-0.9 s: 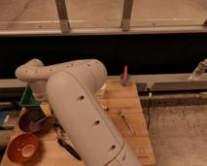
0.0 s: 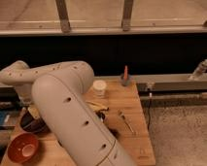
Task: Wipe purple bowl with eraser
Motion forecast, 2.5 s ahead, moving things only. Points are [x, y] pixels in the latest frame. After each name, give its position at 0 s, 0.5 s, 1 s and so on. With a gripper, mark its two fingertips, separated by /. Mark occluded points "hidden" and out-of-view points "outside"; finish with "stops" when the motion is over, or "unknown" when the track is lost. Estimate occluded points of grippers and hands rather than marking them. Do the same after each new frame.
black eraser: [32, 121] [38, 119] [39, 116] [33, 117] [35, 120] [43, 116]
robot's right gripper: [39, 115]/[39, 114] [50, 117]/[50, 116] [50, 110]/[50, 109] [41, 111]/[41, 110] [46, 116]/[47, 115] [54, 108]/[54, 107]

